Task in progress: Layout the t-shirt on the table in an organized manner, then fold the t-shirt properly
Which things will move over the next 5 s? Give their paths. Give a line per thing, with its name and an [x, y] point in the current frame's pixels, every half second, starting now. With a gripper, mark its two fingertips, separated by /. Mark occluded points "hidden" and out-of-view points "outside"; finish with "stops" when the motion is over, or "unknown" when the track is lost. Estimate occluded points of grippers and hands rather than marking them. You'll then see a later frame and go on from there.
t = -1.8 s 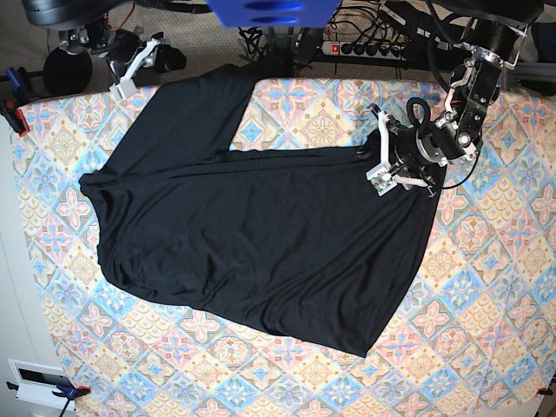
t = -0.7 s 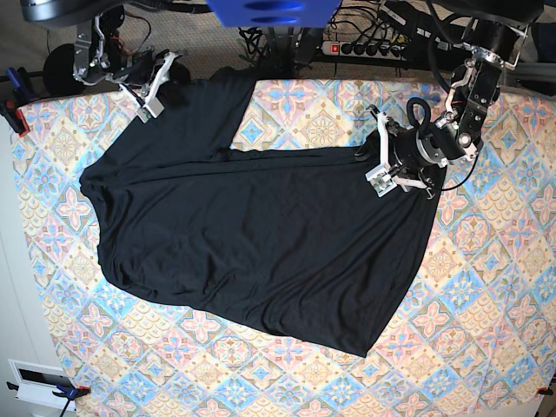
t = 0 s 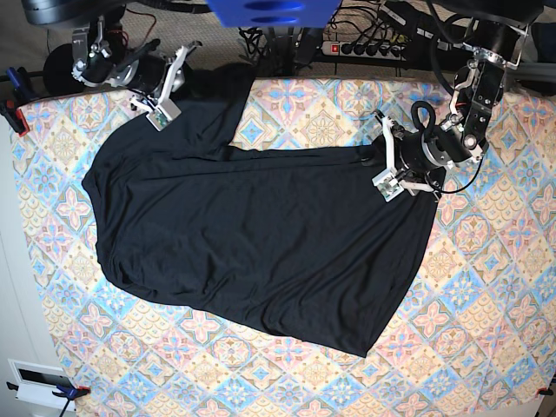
black t-shirt: [261, 224] [267, 228] [271, 229] stops
robot's right gripper: [207, 86]/[207, 86] [258, 117]/[258, 117] [263, 147]/[263, 147] [275, 175]/[275, 175] [279, 193]/[279, 193] [275, 197]/[265, 202] [185, 254]/[165, 257] [139, 219]/[120, 212] [135, 198]/[123, 194] [158, 194]/[141, 190] [156, 185]/[147, 182]

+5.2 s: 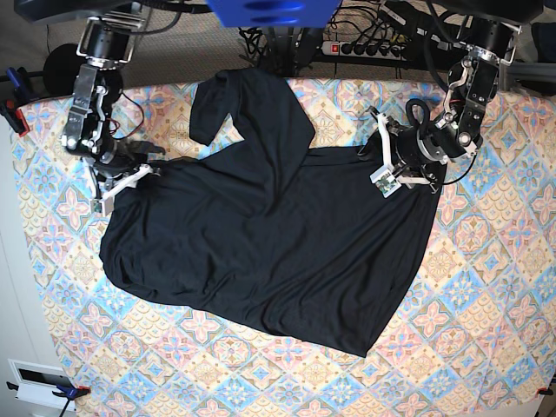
robot's left gripper: [376, 166]/[363, 150] [376, 166]/[363, 150] [378, 158]/[375, 155] stops
robot's right gripper: [146, 180]/[137, 178] [134, 179]/[132, 179] [121, 181]/[119, 181] [120, 180]/[119, 180] [104, 187]/[103, 187] [97, 187]/[93, 187] [97, 187]/[76, 186] [66, 211]/[44, 208] [90, 147]/[66, 155] [154, 133]/[132, 137] [186, 111]/[165, 114]

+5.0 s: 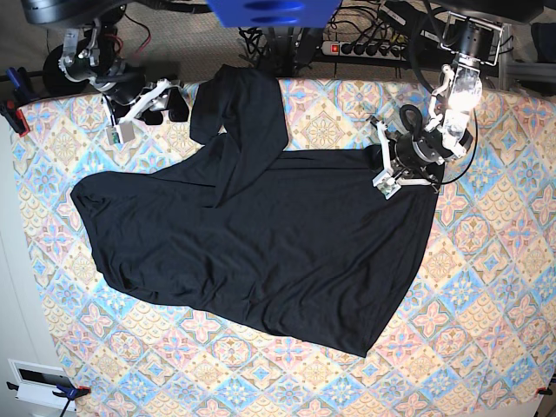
robot's right gripper: [186, 111]/[165, 114] [206, 105]/[183, 109] [211, 122]/[189, 126] [219, 121]/[199, 124] [232, 106]/[231, 106] [236, 77]/[235, 77] [273, 126]/[272, 127] [319, 171]/[318, 172] [341, 213]/[340, 214] [374, 205]/[374, 206] [385, 197]/[378, 208]

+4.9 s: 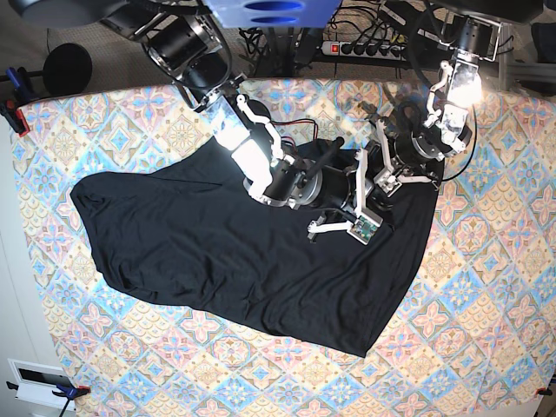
robot's left gripper: [369, 153]/[368, 152] [370, 153]/[369, 153] [366, 153]/[365, 152] [365, 153]/[364, 152] [365, 153]/[364, 152] [366, 155]/[362, 151] [366, 155]/[362, 151] [366, 155]/[362, 151] [393, 154]/[380, 145] [453, 124]/[442, 125] [453, 123]/[444, 127]
robot's right gripper: [382, 201]/[379, 204] [409, 176]/[391, 208] [216, 285]/[192, 288] [94, 206]/[80, 191] [119, 166]/[108, 149] [135, 181]/[127, 162] [138, 185]/[130, 167] [152, 184]/[148, 177] [155, 180]/[153, 177] stops

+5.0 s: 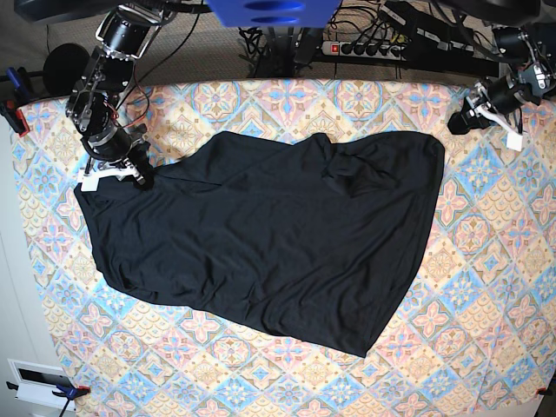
black t-shirt: [270, 234] [270, 234] [270, 233] [268, 230] [266, 230] [263, 236] [265, 251] [266, 257] [264, 254] [263, 253] [262, 259]
robot's left gripper: [454, 120]/[446, 124] [424, 145]/[415, 149] [415, 144]/[415, 144] [425, 145]/[424, 145] [433, 164]/[432, 164] [435, 186]/[434, 186] [436, 219]/[435, 219] [429, 234]/[429, 234] [427, 219]/[426, 220] [424, 219]/[423, 219] [413, 240]/[412, 240]
robot's right gripper: [155, 180]/[153, 177] [155, 180]/[153, 177] [154, 179]/[153, 178] [149, 172]/[147, 170] [120, 178]/[119, 177] [116, 173]/[115, 172] [124, 196]/[122, 195] [139, 223]/[137, 223] [116, 192]/[115, 191] [112, 217]/[111, 216] [111, 216]/[109, 216]

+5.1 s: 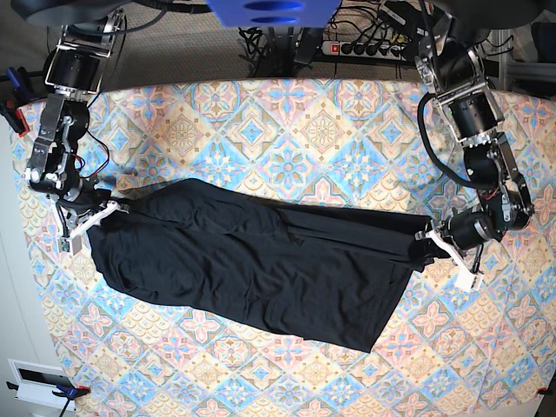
robot's left gripper: [412, 251]/[411, 251] [404, 243]/[403, 243] [409, 236]/[401, 237] [415, 239]/[398, 243] [416, 234]/[399, 238] stops
robot's right gripper: [111, 215]/[109, 215] [111, 212]/[110, 211] [117, 215]/[102, 210] [67, 248]/[49, 237] [141, 164]/[118, 173] [187, 142]/[176, 162] [210, 157]/[201, 177] [209, 152]/[201, 171] [214, 170]/[205, 189] [213, 171]/[205, 188] [212, 172]/[208, 182]

